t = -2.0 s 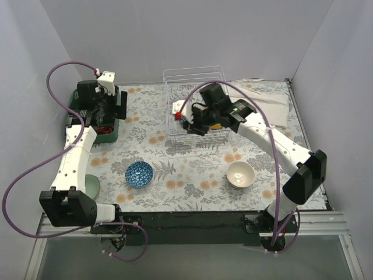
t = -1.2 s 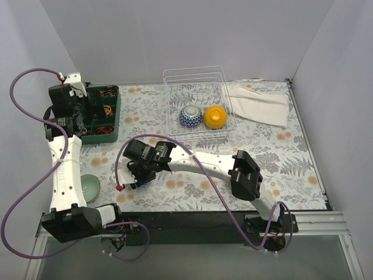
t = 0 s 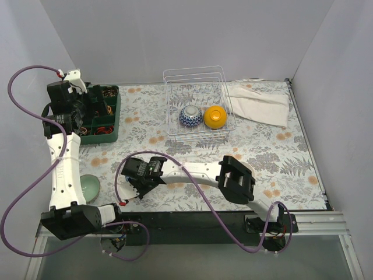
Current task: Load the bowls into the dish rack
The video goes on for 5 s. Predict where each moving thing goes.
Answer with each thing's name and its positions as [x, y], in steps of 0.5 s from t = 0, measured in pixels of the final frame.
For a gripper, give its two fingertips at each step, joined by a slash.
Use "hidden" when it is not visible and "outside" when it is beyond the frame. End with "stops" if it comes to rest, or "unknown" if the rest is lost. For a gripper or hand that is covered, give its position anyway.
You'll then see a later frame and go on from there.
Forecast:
red patterned bowl with blue inside: [139, 174] [157, 167] [177, 119] [187, 110] [183, 111] [182, 114] [184, 116] [185, 117] [185, 116] [185, 116] [189, 114]
robot's left gripper: [83, 110]/[107, 106] [88, 96]/[112, 94] [136, 86]/[148, 91] [160, 102]/[161, 103] [172, 112]/[172, 113] [173, 113]/[174, 114] [176, 117]/[176, 118] [176, 119]/[177, 120] [178, 122]/[179, 122] [178, 121]/[179, 122] [182, 114]/[183, 115]
robot's right gripper: [147, 185]/[146, 185] [166, 173]/[166, 172] [179, 115]/[179, 115] [188, 108]/[188, 108] [185, 108]/[185, 108] [185, 110]/[185, 110] [185, 111]/[185, 111] [185, 111]/[185, 111] [185, 107]/[185, 108] [186, 105]/[187, 105] [194, 99]/[196, 98]

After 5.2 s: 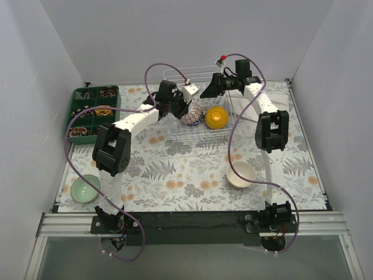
pale green bowl: [86, 188] [86, 188] [86, 188] [86, 188] [86, 188] [86, 188] [86, 188] [94, 164] [137, 124] [188, 112] [200, 113]
robot's left gripper: [188, 112]/[188, 113] [168, 90]/[180, 100] [102, 118]/[122, 128] [95, 159]/[115, 167] [89, 171]/[106, 177] [95, 178]/[109, 183] [95, 189]/[103, 191] [102, 168]/[104, 169] [150, 110]/[151, 111] [188, 110]/[188, 110] [197, 107]/[197, 106]
robot's right gripper: [200, 96]/[204, 95] [212, 84]/[220, 76] [222, 100]/[232, 91] [233, 135]/[246, 122] [241, 129]/[254, 116] [245, 133]/[260, 119] [243, 137]/[258, 124] [243, 143]/[256, 130] [246, 133]/[263, 123] [238, 116]/[251, 110] [219, 109]/[224, 110]

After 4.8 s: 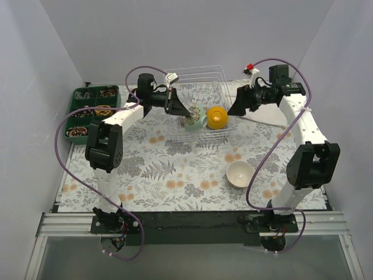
pale green bowl: [195, 118] [202, 109] [203, 106] [200, 109] [198, 111] [195, 115] [194, 116] [197, 116] [191, 121] [184, 122] [184, 123]
robot's left gripper: [191, 115]/[191, 115] [198, 103]/[198, 103] [199, 103]/[199, 103] [198, 106]/[198, 106] [196, 109]/[196, 108] [193, 110]/[193, 110] [185, 109]/[186, 107] [176, 102]/[179, 102] [167, 96]/[171, 96] [166, 99]/[169, 99] [166, 99]/[169, 99]
robot's right gripper: [228, 113]/[237, 107] [216, 108]/[219, 113] [212, 105]/[214, 111] [208, 108]/[211, 114] [206, 111]/[209, 116] [202, 112]/[205, 116] [200, 114]/[203, 116] [203, 112]/[208, 113] [198, 119]/[203, 117] [190, 123]/[194, 117] [190, 128]/[193, 120]

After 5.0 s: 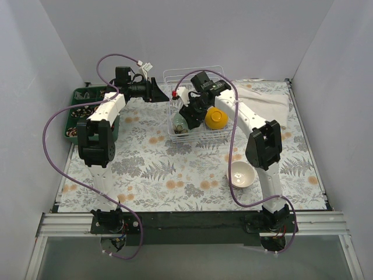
pale green bowl: [184, 123] [185, 123] [185, 124] [185, 126] [184, 127] stops
yellow bowl: [216, 117] [216, 117] [216, 118] [216, 118] [216, 118] [216, 119] [217, 123] stops
robot's left gripper: [166, 99]/[169, 99] [165, 99]/[169, 99] [165, 97]/[169, 97] [165, 98]/[169, 98] [166, 103]/[167, 102] [172, 106]/[172, 106] [175, 108]/[175, 108] [176, 115]/[176, 115] [178, 103]/[179, 104] [168, 100]/[174, 102] [154, 106]/[163, 109]
robot's right gripper: [189, 128]/[193, 120] [191, 126]/[194, 117] [189, 125]/[191, 115] [184, 121]/[184, 113] [183, 108]/[183, 108] [179, 107]/[179, 107] [187, 106]/[187, 106] [199, 100]/[199, 100] [205, 101]/[206, 99] [232, 132]/[235, 124] [247, 176]/[245, 166]

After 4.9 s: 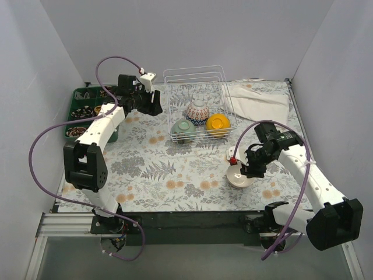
cream bowl: [241, 174] [241, 174] [241, 174] [239, 174] [231, 159] [223, 151] [226, 159] [239, 169] [241, 177] [241, 177] hidden
robot's left gripper: [153, 107]/[163, 111] [144, 110]/[156, 115] [131, 106]/[144, 112] [132, 105]/[144, 110] [142, 101]/[153, 106] [151, 104]/[161, 109] [169, 133]/[173, 147] [187, 152]/[190, 167] [208, 165]/[209, 180] [232, 178]/[232, 191] [247, 186]/[247, 196]
robot's right gripper: [247, 177]/[245, 167] [251, 188]/[247, 178] [250, 186]/[246, 177] [242, 185]/[242, 185] [232, 166]/[232, 166] [218, 150]/[218, 150] [238, 182]/[238, 182] [241, 180]/[240, 172] [252, 175]/[256, 165] [262, 167]/[271, 160] [285, 137]/[298, 136]

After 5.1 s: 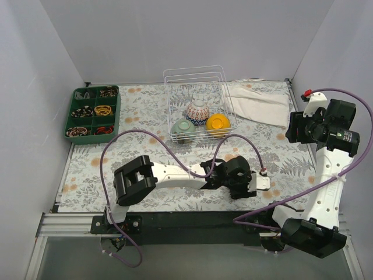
cream bowl: hidden hidden hidden [233, 155] [216, 109] [196, 88] [202, 100] [205, 110] [201, 114] [197, 119] [195, 121]
robot's left gripper: [248, 189]/[248, 197] [249, 187]/[250, 191] [242, 184]/[243, 186] [239, 157]/[239, 160] [217, 95]/[218, 96] [213, 93]/[214, 93] [211, 92]/[212, 92] [204, 104]/[204, 104] [198, 108]/[198, 107] [195, 113]/[195, 111] [190, 115]/[190, 114]
robot's right gripper: [287, 134]/[300, 133] [284, 135]/[296, 134] [283, 136]/[295, 134] [276, 125]/[287, 124] [261, 110]/[263, 113] [242, 98]/[241, 105] [230, 95]/[229, 102] [222, 91]/[222, 95] [217, 92]/[221, 93] [217, 96]/[224, 96] [215, 103]/[215, 103]

